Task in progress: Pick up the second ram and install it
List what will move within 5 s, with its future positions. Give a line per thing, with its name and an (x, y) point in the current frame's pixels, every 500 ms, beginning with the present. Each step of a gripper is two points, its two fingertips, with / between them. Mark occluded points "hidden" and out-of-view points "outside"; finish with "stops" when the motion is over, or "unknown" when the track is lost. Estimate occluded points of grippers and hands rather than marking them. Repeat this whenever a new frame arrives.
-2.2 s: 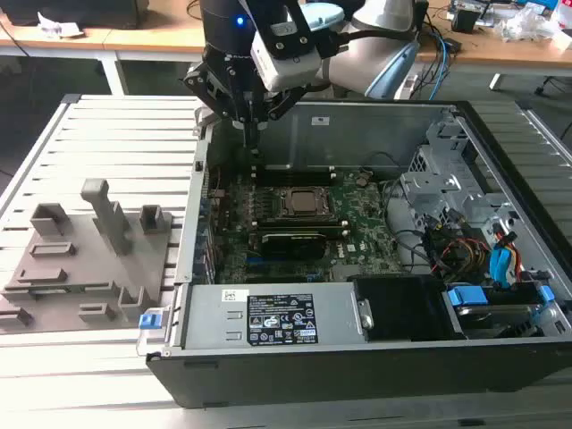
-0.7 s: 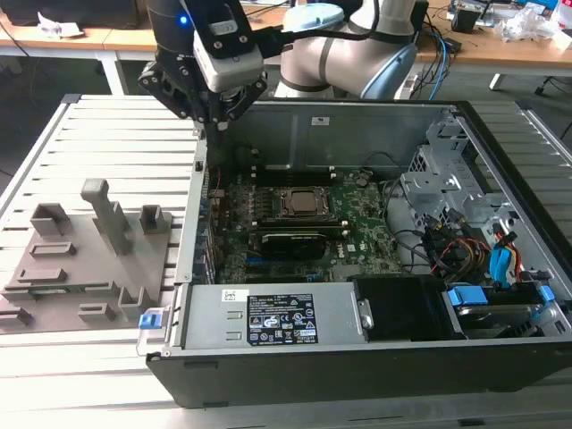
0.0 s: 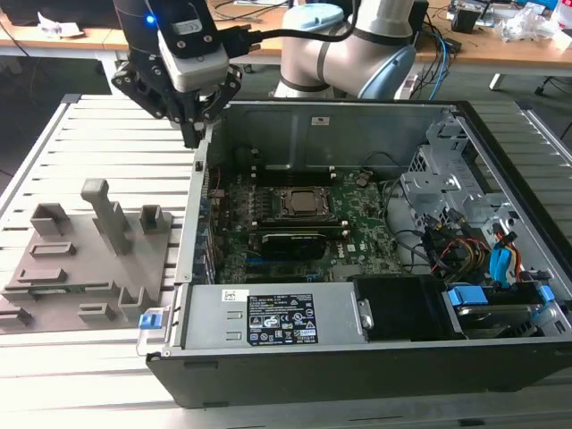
gripper: (191, 147)/(190, 147) (175, 147)/(174, 147) (158, 148)/(158, 148) (145, 148)/(144, 148) (130, 149)/(129, 149) (115, 149)/(114, 149) (97, 150)/(96, 150) (85, 150)/(84, 150) (72, 151)/(72, 151) (56, 151)/(56, 151) (39, 152)/(38, 152)

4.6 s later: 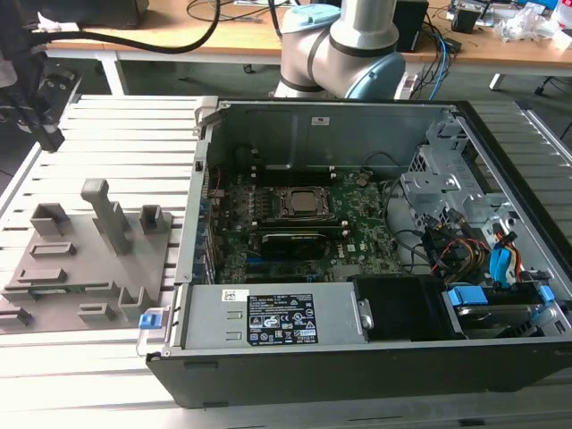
gripper: (51, 152)/(51, 152) (36, 152)/(36, 152) (28, 154)/(27, 154) (23, 162)/(22, 162) (19, 168)/(18, 168) (15, 174)/(14, 174) (7, 185)/(7, 185) stops

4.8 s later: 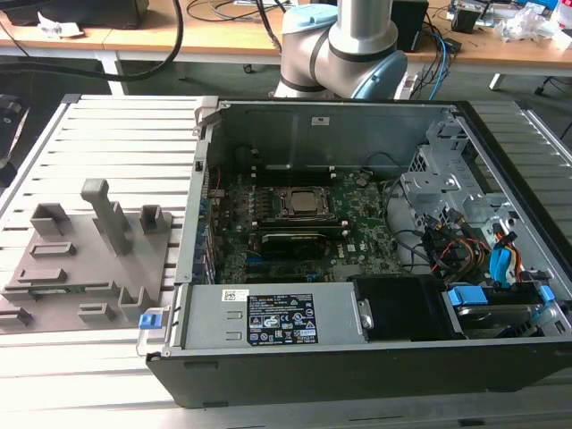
gripper: (5, 188)/(4, 188) (3, 188)/(2, 188) (2, 188)/(1, 188) (1, 188)/(0, 188) outside outside outside outside stops

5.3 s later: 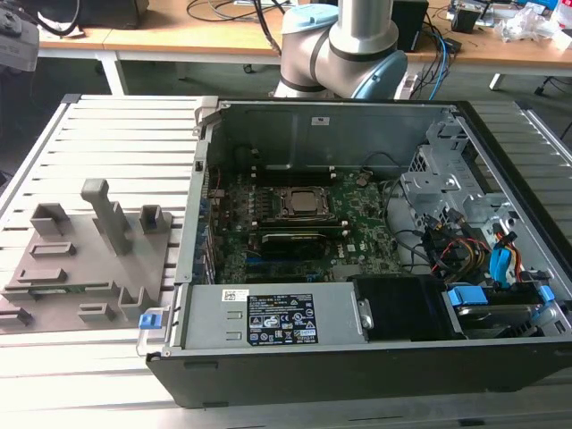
gripper: outside outside (1, 184)/outside (3, 187)/outside (5, 190)/outside (9, 195)/outside (11, 199)/outside (15, 203)/(2, 221) (18, 208)/(5, 226) (20, 211)/(8, 229) (22, 213)/(10, 231)

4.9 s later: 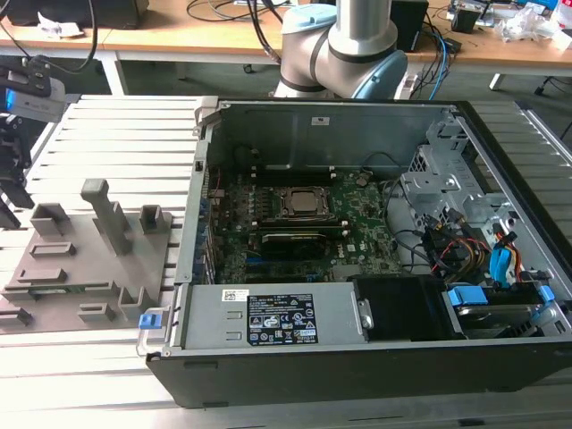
gripper: (21, 213)/(9, 231) (24, 216)/(12, 234) (26, 220)/(15, 238) (30, 225)/(19, 243) (32, 228)/(21, 246) (35, 232)/(24, 250) (39, 238)/(29, 255) (42, 242)/(32, 259) (44, 244)/(34, 262) (46, 247)/(36, 264) (47, 249)/(38, 266)

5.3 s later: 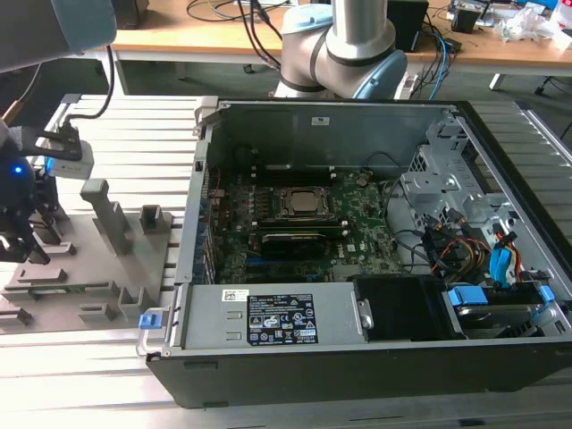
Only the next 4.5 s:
gripper: (48, 250)/(39, 267) (50, 253)/(41, 270) (52, 256)/(43, 273) (51, 271)/(42, 289) (57, 282)/(50, 300) (65, 290)/(59, 307) (66, 291)/(59, 309) (63, 298)/(62, 302) stops

